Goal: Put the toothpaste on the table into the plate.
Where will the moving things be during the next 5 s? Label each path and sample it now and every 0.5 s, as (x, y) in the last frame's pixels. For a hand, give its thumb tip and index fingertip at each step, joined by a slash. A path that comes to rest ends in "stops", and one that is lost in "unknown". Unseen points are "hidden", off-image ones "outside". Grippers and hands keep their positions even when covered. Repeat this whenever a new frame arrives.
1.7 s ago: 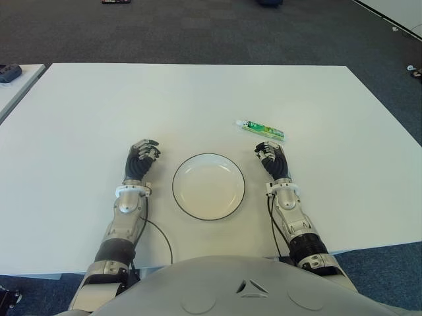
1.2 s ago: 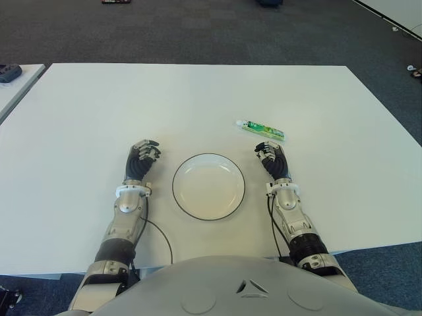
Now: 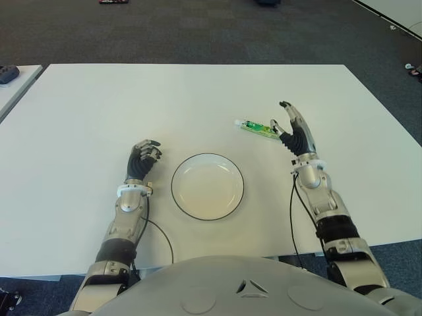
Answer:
left robot hand: (154, 151)/(160, 144) (153, 152)/(160, 145) (153, 153)/(160, 146) (153, 153)/(159, 147) (151, 154)/(157, 148) (148, 156)/(155, 149) (147, 158)/(154, 150) (143, 161)/(150, 153) (138, 163)/(144, 154) stops
right robot hand: (272, 120)/(280, 103) (271, 113)/(276, 97) (269, 106)/(272, 91) (267, 102)/(267, 89) (260, 111)/(261, 98) (254, 121)/(254, 108) (249, 130)/(248, 117) (246, 136)/(246, 123) stops

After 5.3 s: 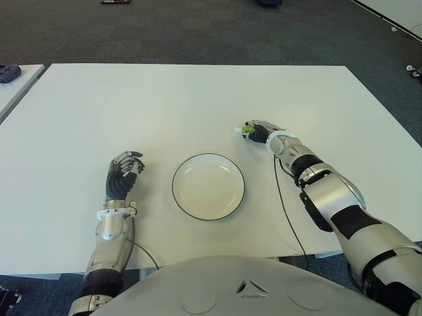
green toothpaste tube: (260, 132) (262, 132) (262, 133) (262, 133) (266, 131) (269, 130) (272, 130) (274, 128) (275, 118) (269, 102) (250, 104)
left robot hand: (136, 164)/(142, 155) (134, 164)/(140, 155) (134, 163)/(140, 154) (133, 162)/(139, 153) (132, 161)/(139, 152) (131, 161)/(137, 151) (130, 160)/(136, 151) (130, 160)/(136, 150) (130, 157)/(136, 148) (134, 154)/(139, 145) (138, 153)/(144, 144)
right robot hand: (243, 137)/(245, 124) (245, 141)/(246, 125) (246, 142)/(248, 123) (246, 142)/(246, 124) (255, 138)/(253, 124) (260, 134)/(257, 123) (263, 131)/(260, 122) (266, 129)/(264, 121) (267, 117)/(265, 109) (259, 101)/(255, 92) (239, 105)/(233, 93)

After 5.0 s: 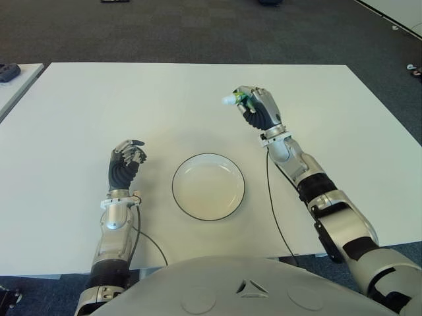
green toothpaste tube: (250, 104) (233, 128) (218, 154) (215, 168) (213, 178) (211, 174) (208, 178) (206, 182) stops
right robot hand: (239, 105)/(233, 93) (223, 132)/(213, 121) (208, 163)/(196, 154) (206, 180)/(193, 171) (204, 191)/(191, 184) (202, 186)/(190, 179) (201, 190)/(184, 175) (203, 195)/(184, 172) (209, 185)/(187, 159) (213, 169)/(196, 132) (224, 152)/(214, 109)

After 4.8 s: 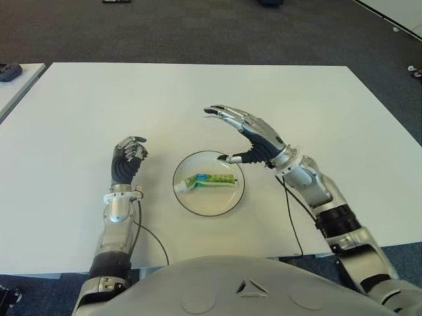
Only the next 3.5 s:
left robot hand: (140, 149)/(146, 140) (143, 144)/(149, 136) (146, 140)/(152, 133) (148, 138)/(154, 130) stops
right robot hand: (218, 158)/(204, 110) (234, 142)/(230, 108) (251, 127)/(257, 106) (261, 126)/(267, 113) (268, 135)/(265, 126) (270, 138)/(264, 131) (268, 140)/(262, 133) (265, 142)/(259, 134)

